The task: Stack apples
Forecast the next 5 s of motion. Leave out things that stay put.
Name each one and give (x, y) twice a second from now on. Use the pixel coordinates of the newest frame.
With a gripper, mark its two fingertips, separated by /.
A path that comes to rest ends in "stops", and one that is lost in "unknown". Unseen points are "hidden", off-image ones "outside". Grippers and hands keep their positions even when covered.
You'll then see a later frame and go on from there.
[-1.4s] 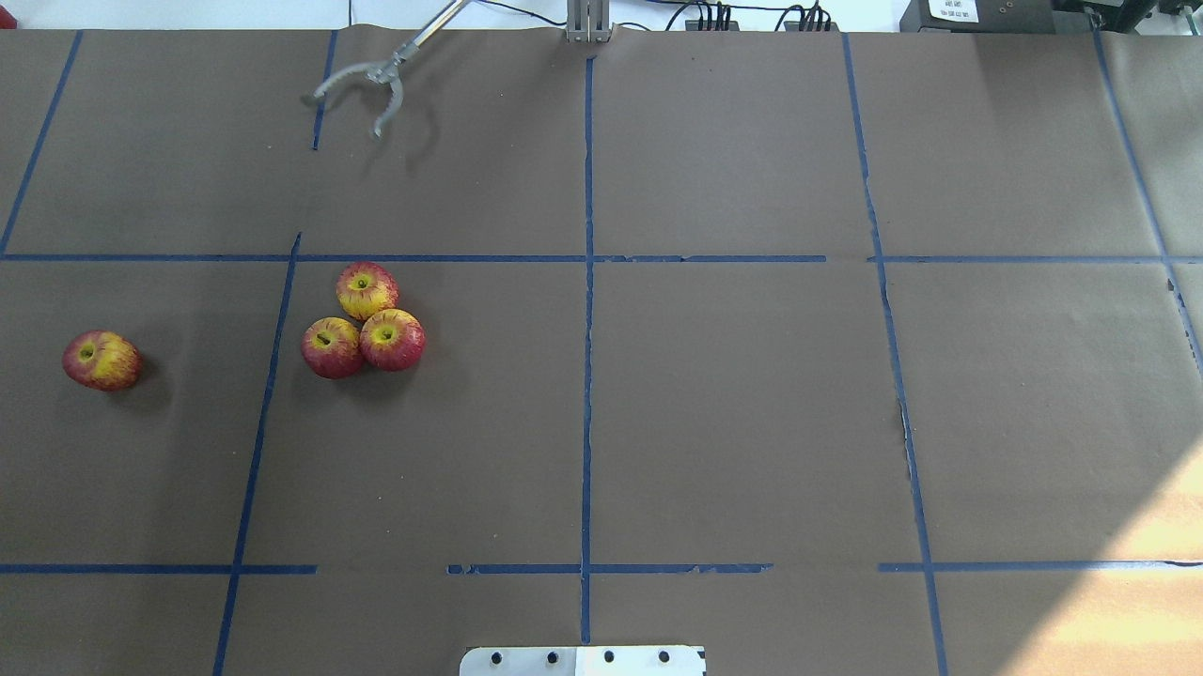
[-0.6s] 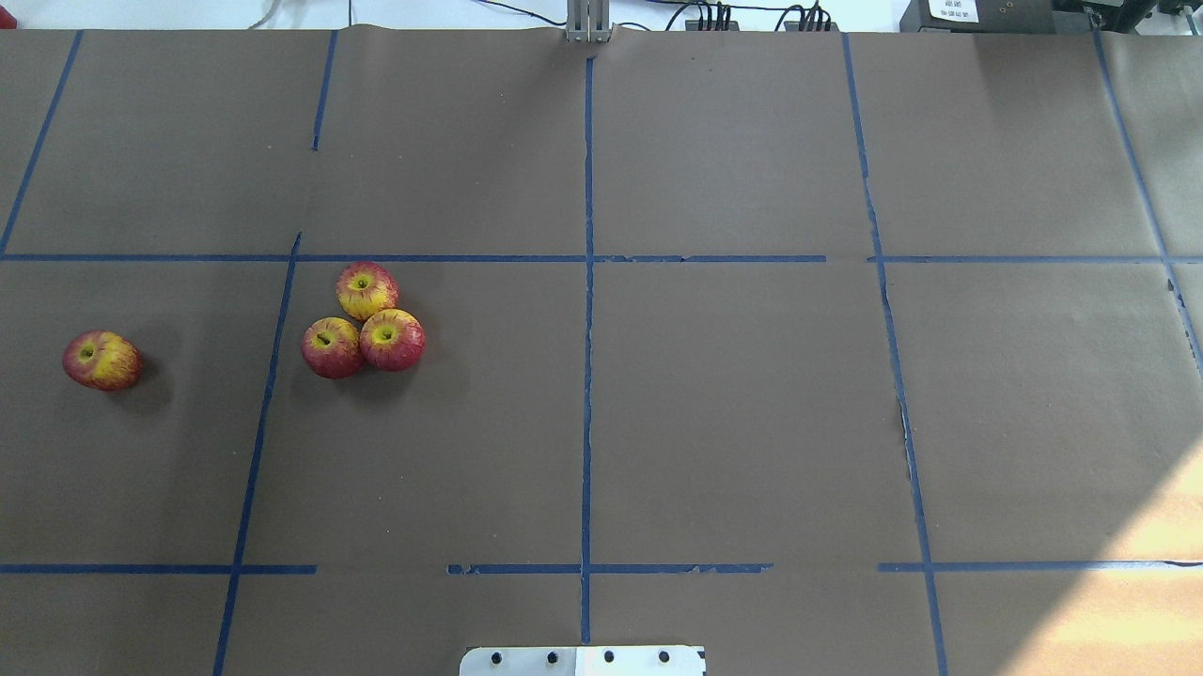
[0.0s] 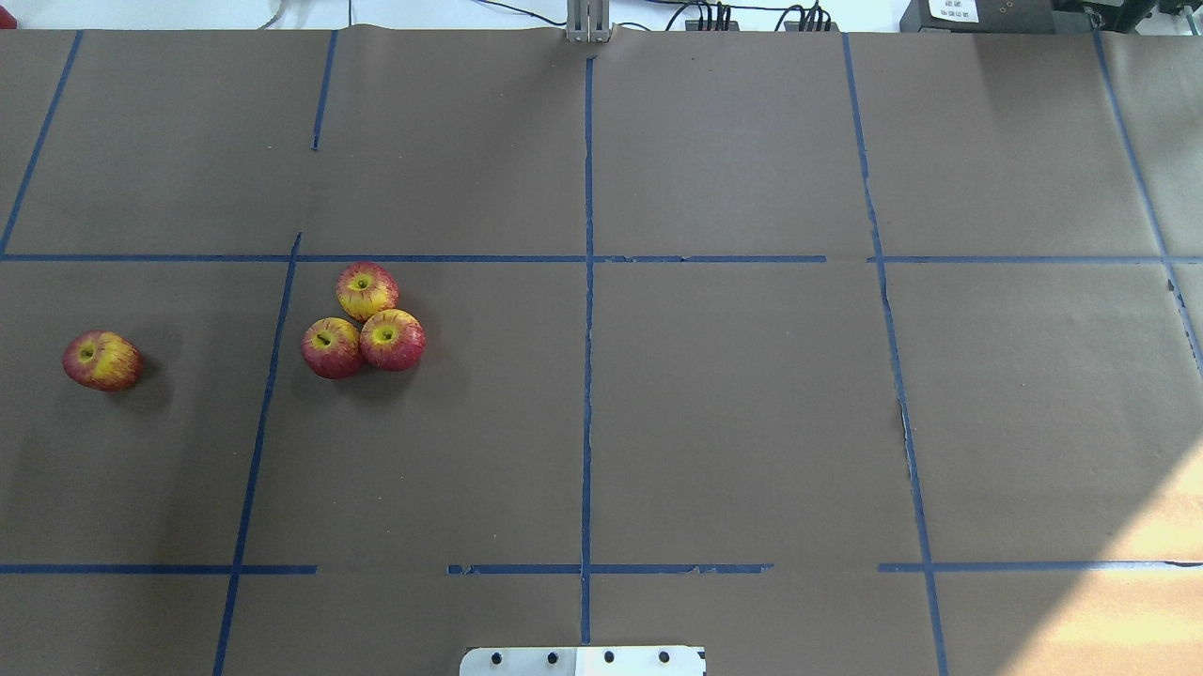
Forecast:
red-yellow apple: (102, 361) (102, 361) (102, 361) (102, 361) (102, 361) (102, 361) (109, 359) (180, 316) (303, 300) (326, 307) (340, 310)
robot's left gripper: outside outside (12, 343)/(82, 338) (51, 346)/(120, 341) (58, 348)/(127, 344) (69, 355)/(137, 352) (82, 360)/(138, 357) (142, 331)/(198, 322) (275, 308)/(330, 292) (310, 317)/(365, 303) (320, 320)/(375, 306)

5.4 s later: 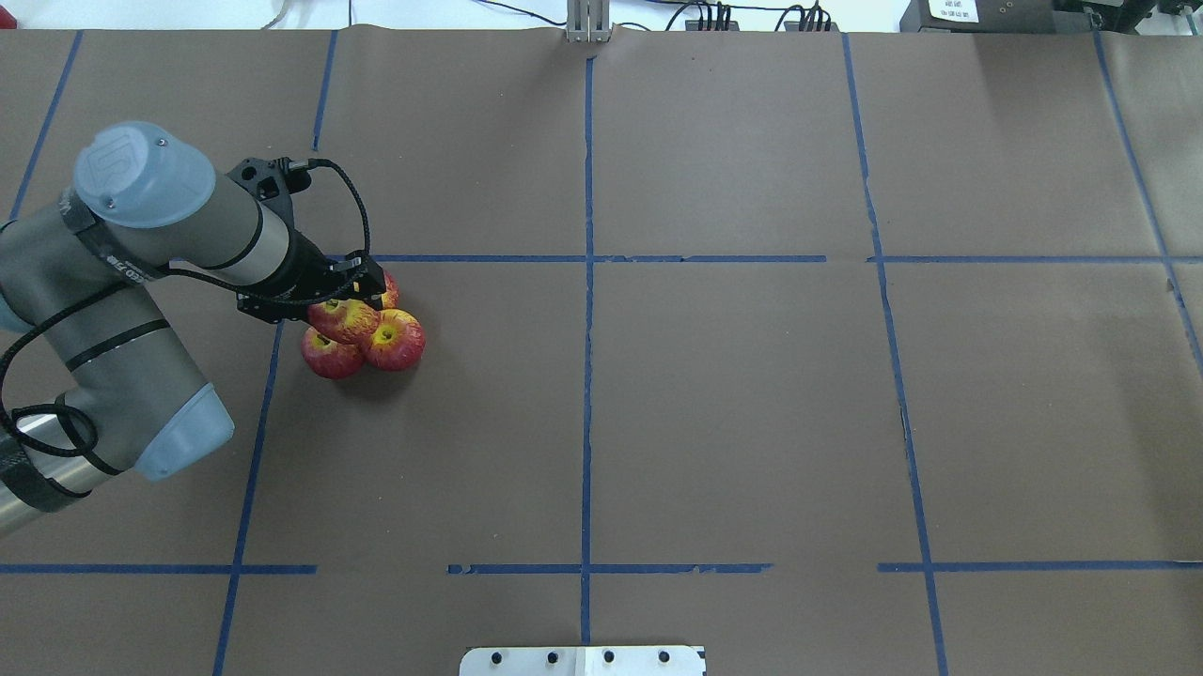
robot's left gripper: (322, 322)/(377, 309) (329, 324)/(383, 311) (320, 325)/(389, 309) (303, 300)/(374, 283) (219, 232)/(297, 218) (14, 196)/(99, 201) outside outside outside outside outside

